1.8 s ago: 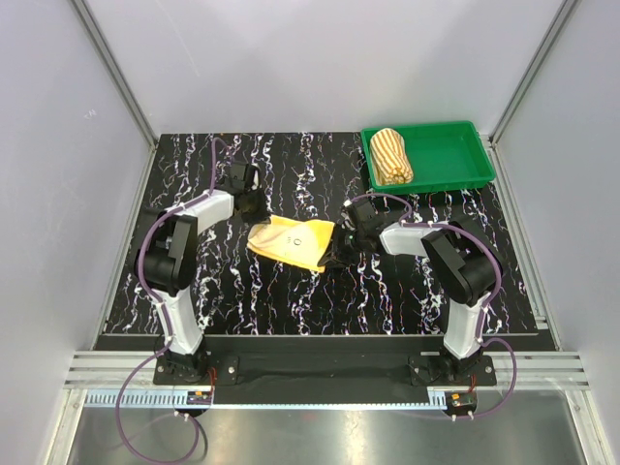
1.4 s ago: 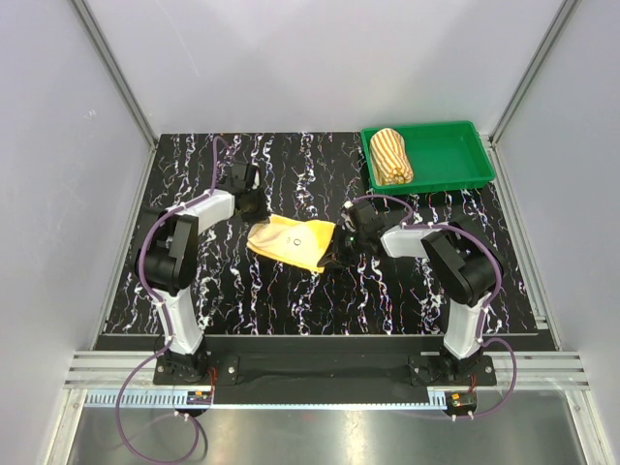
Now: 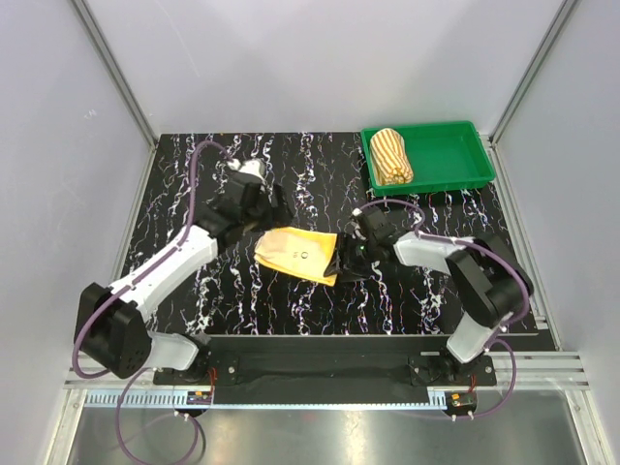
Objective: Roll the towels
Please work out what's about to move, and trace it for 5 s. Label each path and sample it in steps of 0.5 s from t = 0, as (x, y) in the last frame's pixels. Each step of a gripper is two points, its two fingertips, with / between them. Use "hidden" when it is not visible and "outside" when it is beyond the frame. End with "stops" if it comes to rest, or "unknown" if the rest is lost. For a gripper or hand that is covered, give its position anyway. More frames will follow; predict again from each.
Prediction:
yellow towel: (297, 254) (301, 253) (299, 251) (300, 253) (304, 257) (306, 258) (308, 260) (308, 260) stops
robot's left gripper: (263, 220)/(292, 216) (313, 252)/(343, 260) (326, 265)/(351, 276) (331, 275)/(334, 276) (328, 278)/(328, 278) (329, 281)/(329, 281) (329, 273)/(329, 273) (328, 279)/(328, 279) (327, 278)/(327, 278) (312, 285)/(324, 271) (311, 272)/(336, 275)
robot's right gripper: (326, 274)/(342, 279) (379, 261)/(410, 272) (392, 265)/(424, 278) (393, 264)/(424, 277) (387, 256)/(417, 271) (358, 251)/(379, 264) (343, 261)/(357, 272) (331, 266)/(344, 275) (325, 267)/(332, 271) (334, 270)/(337, 271) (332, 272)/(336, 273)

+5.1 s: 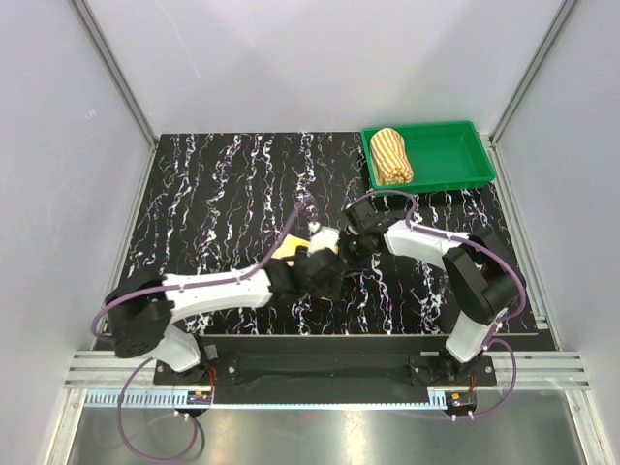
yellow towel: (308, 265) (307, 267) (307, 268) (307, 268) (306, 268) (310, 268) (309, 268) (307, 269) (310, 269) (316, 269) (322, 274)
robot's left gripper: (312, 277)/(337, 285) (333, 285)/(350, 296) (331, 292)/(344, 301) (337, 296)/(339, 297) (333, 296)/(335, 297) (325, 288)/(326, 288) (324, 288)/(325, 287) (321, 288)/(322, 286) (322, 287)/(322, 286) (313, 287)/(324, 277) (317, 277)/(339, 280)
robot's right gripper: (334, 275)/(338, 276) (339, 281)/(343, 282) (339, 282)/(343, 283) (338, 284)/(349, 285) (362, 232)/(389, 239) (356, 260)/(377, 270) (342, 267)/(355, 277) (326, 273)/(338, 281) (324, 274)/(328, 277) (329, 268)/(331, 269) (345, 278)/(348, 279)

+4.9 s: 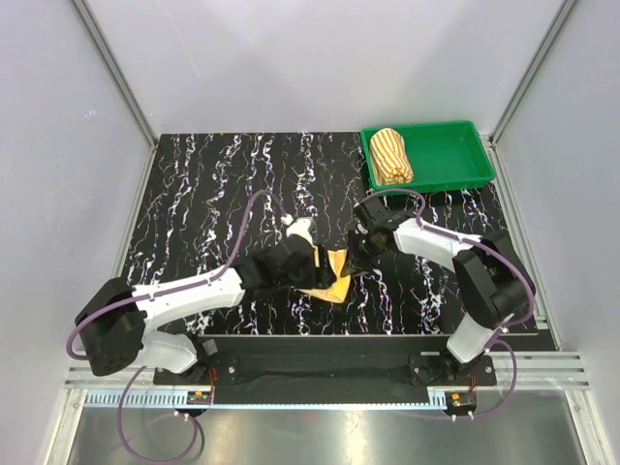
robot's left gripper: (314, 276)/(334, 277) (340, 290)/(360, 301) (339, 297)/(351, 304) (343, 298)/(346, 299) (334, 294)/(337, 295) (326, 283)/(328, 283) (331, 290)/(333, 289) (331, 289)/(332, 288) (325, 292)/(331, 287) (309, 280)/(332, 281) (328, 289)/(351, 302)
robot's right gripper: (343, 275)/(346, 276) (348, 282)/(352, 282) (349, 282)/(352, 283) (345, 282)/(359, 284) (375, 238)/(403, 246) (356, 261)/(376, 272) (341, 259)/(357, 270) (330, 275)/(341, 281) (330, 276)/(334, 278) (334, 271)/(338, 272) (338, 279)/(343, 281)

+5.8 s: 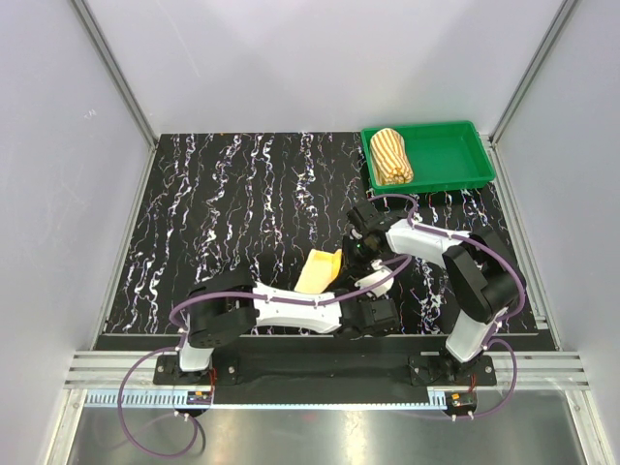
robot's left gripper: (331, 285)/(350, 299) (337, 292)/(340, 294) (332, 290)/(336, 292) (326, 291)/(331, 292) (323, 287)/(327, 286) (326, 288)/(329, 286) (326, 291)/(329, 289) (311, 287)/(334, 285) (323, 284)/(349, 297) (319, 287)/(338, 300) (329, 292)/(332, 295)
robot's right gripper: (339, 282)/(343, 283) (339, 282)/(344, 283) (338, 277)/(362, 280) (364, 241)/(390, 249) (347, 264)/(364, 274) (336, 269)/(349, 279) (327, 275)/(333, 279) (328, 275)/(332, 277) (328, 278)/(333, 279) (329, 281)/(334, 282) (332, 281)/(345, 284)

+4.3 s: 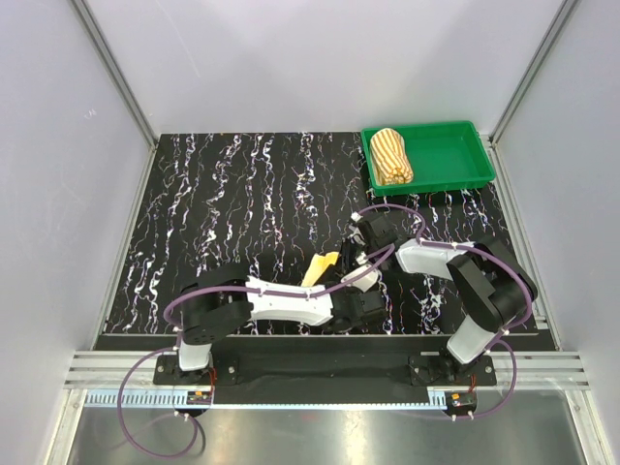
yellow towel: (321, 276) (320, 276) (319, 275) (312, 273) (310, 274) (309, 276) (307, 274) (324, 227) (399, 145) (423, 152) (417, 158)
robot's left gripper: (316, 286)/(338, 301) (327, 292)/(331, 295) (321, 292)/(325, 294) (312, 287)/(315, 287) (313, 287)/(316, 286) (310, 290)/(312, 289) (310, 291)/(312, 290) (287, 293)/(309, 287) (284, 292)/(307, 290) (290, 288)/(312, 288) (292, 286)/(314, 285)
robot's right gripper: (329, 280)/(334, 282) (330, 281)/(335, 283) (362, 252)/(382, 260) (354, 257)/(371, 266) (336, 264)/(348, 272) (310, 271)/(322, 276) (305, 275)/(308, 277) (325, 215)/(327, 216) (430, 120)/(433, 122) (420, 157)/(422, 159) (417, 167)/(419, 169)

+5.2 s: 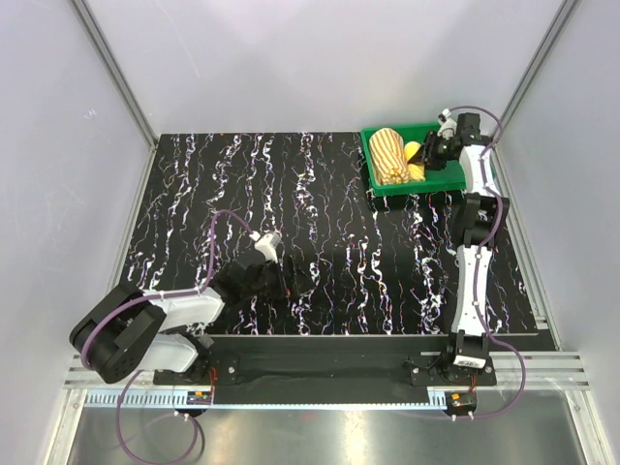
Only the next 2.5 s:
robot's left gripper: (293, 286)/(315, 285) (293, 286)/(315, 285) (293, 286)/(315, 285) (293, 286)/(314, 285) (265, 251)/(293, 250) (207, 238)/(242, 236)
robot's right gripper: (408, 164)/(415, 168) (407, 158)/(426, 163) (410, 149)/(431, 157) (412, 126)/(435, 135) (410, 183)/(436, 193) (405, 204)/(427, 217)

